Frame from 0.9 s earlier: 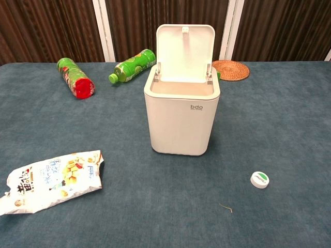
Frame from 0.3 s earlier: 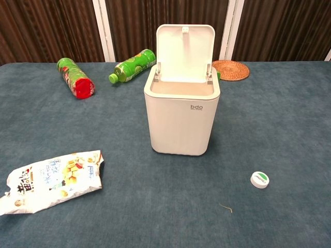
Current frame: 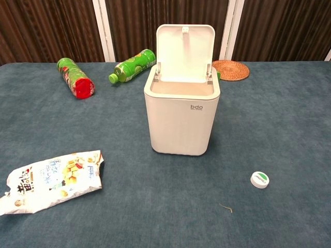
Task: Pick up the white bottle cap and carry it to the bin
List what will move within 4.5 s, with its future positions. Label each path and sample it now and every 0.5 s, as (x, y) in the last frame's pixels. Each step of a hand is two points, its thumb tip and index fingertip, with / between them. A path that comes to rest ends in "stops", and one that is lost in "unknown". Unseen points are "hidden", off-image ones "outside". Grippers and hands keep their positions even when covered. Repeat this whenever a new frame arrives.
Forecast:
white bottle cap with green logo: (260, 180) (260, 180) (260, 180) (260, 180) (259, 180) (263, 162) (264, 105) (233, 66) (200, 79) hidden
five-fingered robot hand: outside (330, 159)/(307, 135) (287, 172)/(265, 150) (270, 183)/(248, 162) (264, 189)/(247, 170) (266, 172)/(254, 154) (265, 118)/(257, 96) (233, 77)/(226, 55) (214, 81)/(202, 52) (262, 56)/(242, 8)

